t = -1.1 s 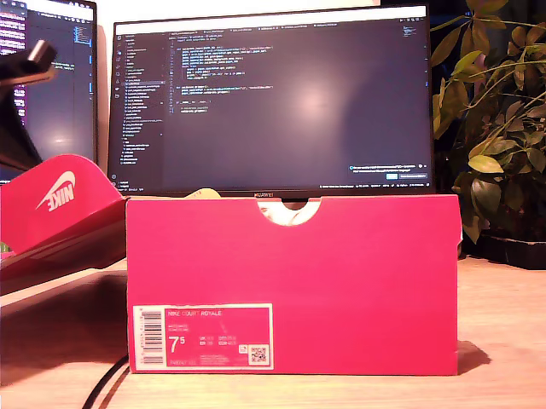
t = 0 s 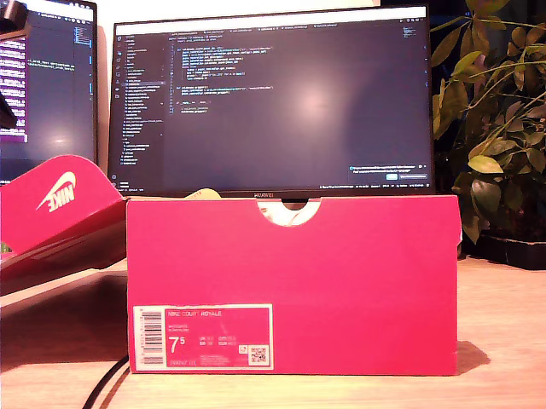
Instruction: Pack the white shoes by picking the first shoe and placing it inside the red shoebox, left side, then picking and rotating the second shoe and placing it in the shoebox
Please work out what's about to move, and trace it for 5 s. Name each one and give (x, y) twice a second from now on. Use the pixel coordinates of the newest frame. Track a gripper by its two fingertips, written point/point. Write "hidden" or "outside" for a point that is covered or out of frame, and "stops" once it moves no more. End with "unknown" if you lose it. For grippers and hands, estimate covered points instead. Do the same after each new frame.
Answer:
black robot gripper: (9, 128)/(15, 124) (11, 121)/(17, 116) (13, 115)/(19, 110) (13, 113)/(20, 108) (13, 113)/(20, 108) (13, 113)/(20, 108) outside outside outside outside outside

